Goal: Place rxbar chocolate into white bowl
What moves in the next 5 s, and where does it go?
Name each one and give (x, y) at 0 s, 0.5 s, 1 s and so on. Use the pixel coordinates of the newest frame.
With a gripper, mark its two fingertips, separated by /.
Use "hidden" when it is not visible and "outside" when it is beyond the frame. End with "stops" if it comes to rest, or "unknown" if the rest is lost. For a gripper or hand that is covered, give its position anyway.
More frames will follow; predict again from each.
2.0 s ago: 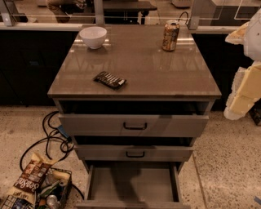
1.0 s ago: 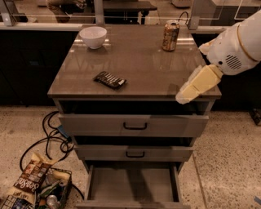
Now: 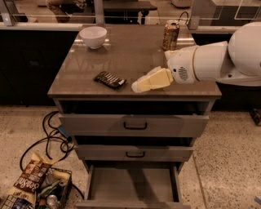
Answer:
dark chocolate rxbar: (110, 80) (110, 80) (110, 80) (110, 80) (109, 81) (109, 81) (109, 80) (109, 81) (108, 81) (103, 84) (101, 85)
robot gripper: (134, 87)/(166, 53) (130, 89)/(162, 55) (120, 88)/(151, 57) (106, 87)/(137, 59) (99, 84)/(129, 58) (97, 87)/(125, 62) (97, 94)/(127, 69) (101, 92)/(125, 72) (106, 85)/(119, 75) (102, 87)/(111, 78) (100, 88)/(109, 80)

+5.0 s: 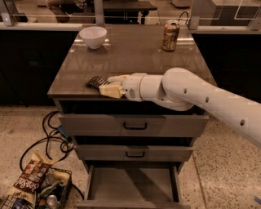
dark chocolate rxbar: (101, 85) (103, 74) (101, 53) (95, 36) (91, 21) (95, 19) (101, 24) (97, 32) (93, 36) stops
robot gripper: (100, 88)/(109, 80) (101, 77)/(109, 68) (99, 56)/(106, 47) (93, 37)/(99, 30) (89, 21)/(94, 16) (92, 19)/(97, 15) (97, 24)/(101, 20) (94, 32)/(98, 28) (89, 36)/(94, 31) (89, 36)/(94, 32) (85, 38)/(96, 30)

